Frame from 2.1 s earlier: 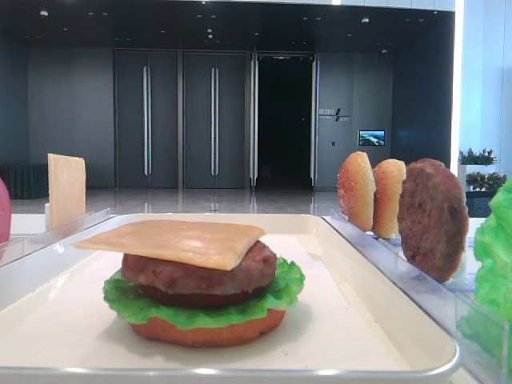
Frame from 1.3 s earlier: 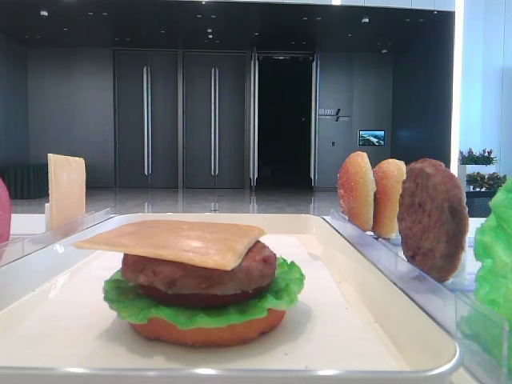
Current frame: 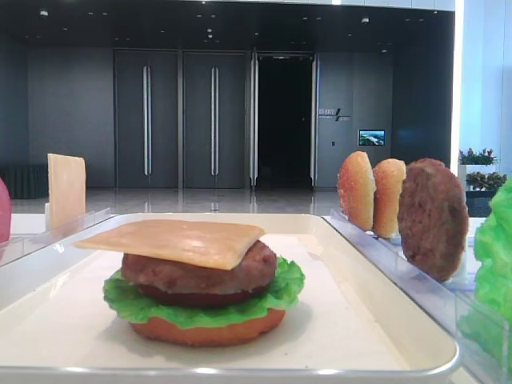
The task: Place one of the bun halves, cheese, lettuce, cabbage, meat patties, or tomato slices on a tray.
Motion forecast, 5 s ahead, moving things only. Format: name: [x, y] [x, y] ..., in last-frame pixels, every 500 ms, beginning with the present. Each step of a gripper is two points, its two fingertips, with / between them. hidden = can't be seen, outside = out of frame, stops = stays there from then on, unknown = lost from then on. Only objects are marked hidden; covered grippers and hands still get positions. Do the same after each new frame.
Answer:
black two-finger gripper: outside outside [500, 54]/[510, 62] [456, 90]/[507, 99] [405, 90]/[475, 99] [340, 85]/[407, 97] [324, 86]/[388, 98] [329, 94]/[392, 105] [316, 114]/[378, 129] [315, 121]/[375, 135] [312, 138]/[370, 151]

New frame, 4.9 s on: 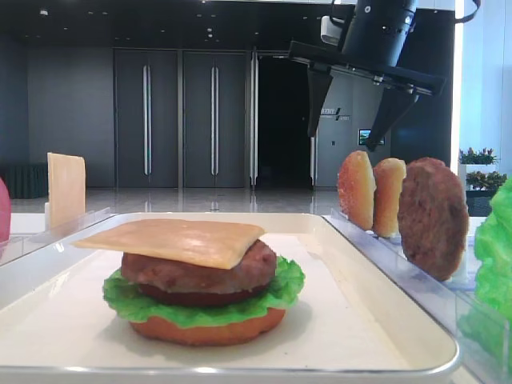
sesame top bun half: [356, 190] [356, 190] [356, 190] [356, 190] [356, 190] [358, 190] [359, 190] [357, 172] [349, 113] [314, 65] [269, 62]
black two-finger gripper: [311, 136]/[370, 150] [317, 150]/[374, 161] [319, 157]/[376, 167] [321, 159]/[378, 168] [324, 161]/[379, 168] [331, 164]/[379, 169] [349, 169]/[373, 166] [347, 149]/[371, 146] [340, 83]/[365, 81] [310, 25]/[340, 30] [277, 11]/[305, 33]

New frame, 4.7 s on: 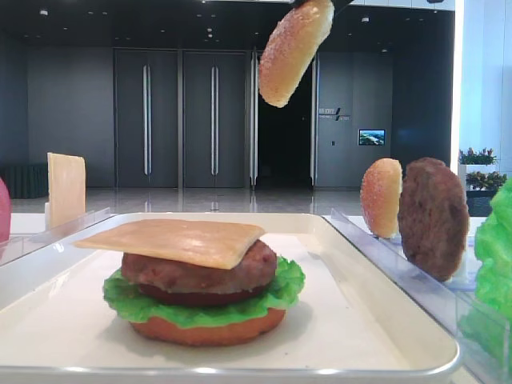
sesame top bun half: [294, 51] [254, 68] [216, 90] [187, 129] [171, 158] [165, 175] [167, 187] [175, 199] [187, 218] stops
black two-finger gripper: [294, 6]/[326, 15] [267, 14]/[294, 43] [240, 29]/[265, 73] [214, 66]/[244, 110] [198, 98]/[228, 141] [193, 117]/[221, 159] [194, 132]/[224, 179] [203, 142]/[239, 201] [229, 132]/[284, 198] [302, 84]/[359, 137] [411, 90]/[470, 128]

